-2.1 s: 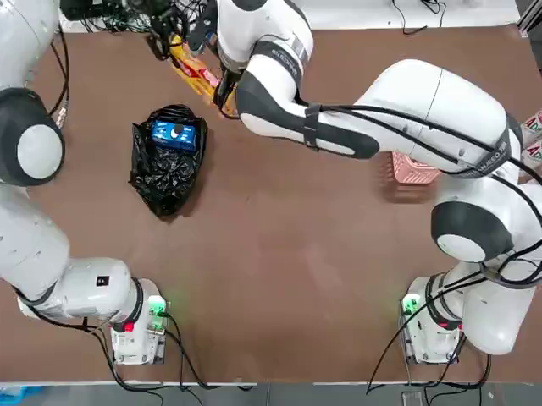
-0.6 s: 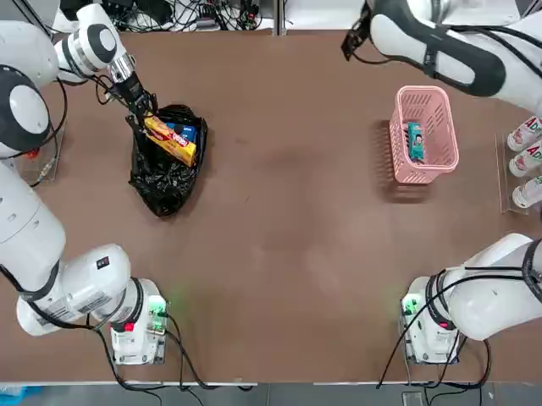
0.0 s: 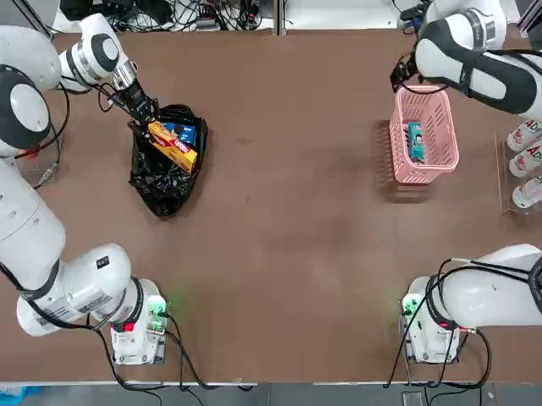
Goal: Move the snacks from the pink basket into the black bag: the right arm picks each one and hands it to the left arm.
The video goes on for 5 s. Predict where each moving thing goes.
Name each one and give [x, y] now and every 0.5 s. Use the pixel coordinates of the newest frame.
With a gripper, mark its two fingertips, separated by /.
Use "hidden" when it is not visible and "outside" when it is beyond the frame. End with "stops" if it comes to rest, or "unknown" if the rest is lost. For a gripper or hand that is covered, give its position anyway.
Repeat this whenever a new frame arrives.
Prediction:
left gripper: [152, 139]/[159, 126] [143, 131]/[158, 119] [134, 104]/[152, 87] [127, 76]/[148, 56] outside outside outside outside outside outside outside
right gripper: [394, 91]/[403, 83] [415, 107]/[424, 101] [420, 118]/[428, 114] [414, 129]/[424, 126] [408, 137]/[422, 134] stops

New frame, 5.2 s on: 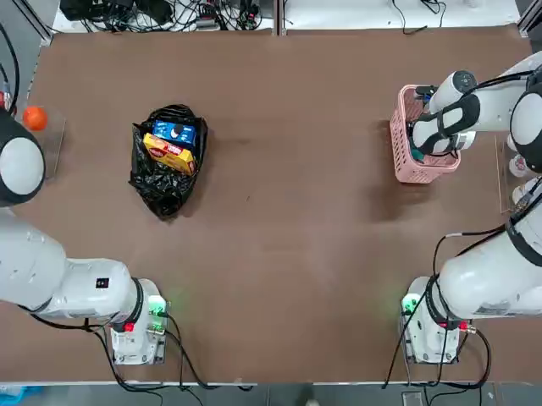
teal snack pack: [416, 141] [415, 142] [414, 142] [415, 141] [421, 136] [426, 132] [431, 126] [435, 117] [432, 106] [419, 96] [391, 85]
right gripper: [409, 140]/[422, 139] [409, 141]/[421, 140] [408, 142]/[420, 140] [409, 141]/[421, 139] [414, 136]/[426, 134] [419, 132]/[432, 128] [424, 126]/[437, 121] [426, 117]/[440, 110] [423, 107]/[439, 99] [412, 96]/[427, 91] [388, 77]/[400, 85]

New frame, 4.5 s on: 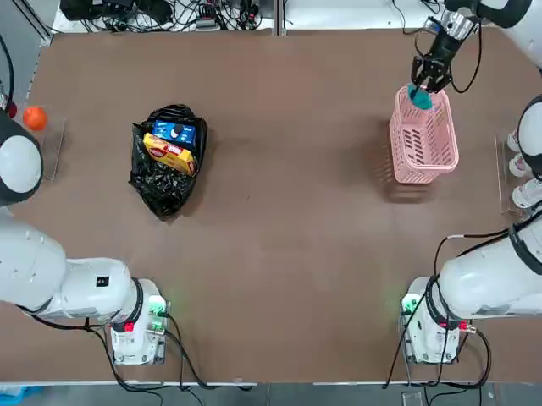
teal snack pack: [419, 96] [391, 85] [364, 72] [330, 61] [310, 51] [298, 47] [288, 43] [283, 44] [282, 45] [253, 46] [216, 47]
left gripper: outside outside outside outside outside outside [257, 42]/[279, 20] [268, 46]/[284, 26] [275, 41]/[283, 32] [245, 39]/[251, 33] [207, 37]/[213, 32]
right gripper: [412, 96]/[427, 91] [388, 77]/[400, 85] [363, 63]/[373, 74] [333, 53]/[332, 72] [313, 43]/[311, 62] [302, 38]/[299, 58] [291, 34]/[289, 55] [286, 35]/[285, 57] [281, 33]/[284, 59] [287, 40]/[296, 66] [296, 49]/[310, 75]

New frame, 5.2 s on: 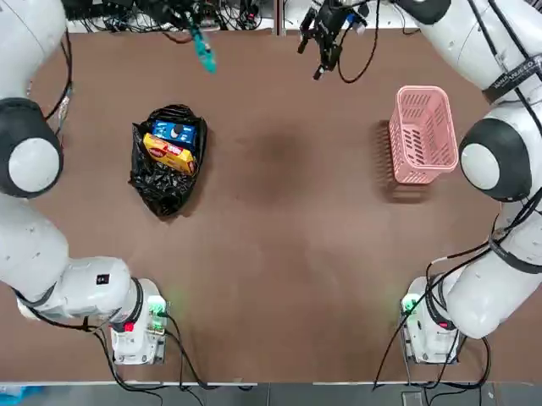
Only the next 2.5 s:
teal snack pack: [202, 47] [169, 87] [171, 120] [176, 134] stops
left gripper: [191, 36]/[197, 32] [161, 76]/[167, 74] [164, 111]/[170, 107] [156, 123]/[174, 117] [147, 102]/[172, 93] [124, 56]/[150, 45]
right gripper: [300, 52]/[316, 79] [320, 64]/[345, 82] [344, 60]/[372, 69] [370, 59]/[400, 63] [406, 54]/[436, 55] [441, 32]/[474, 30]

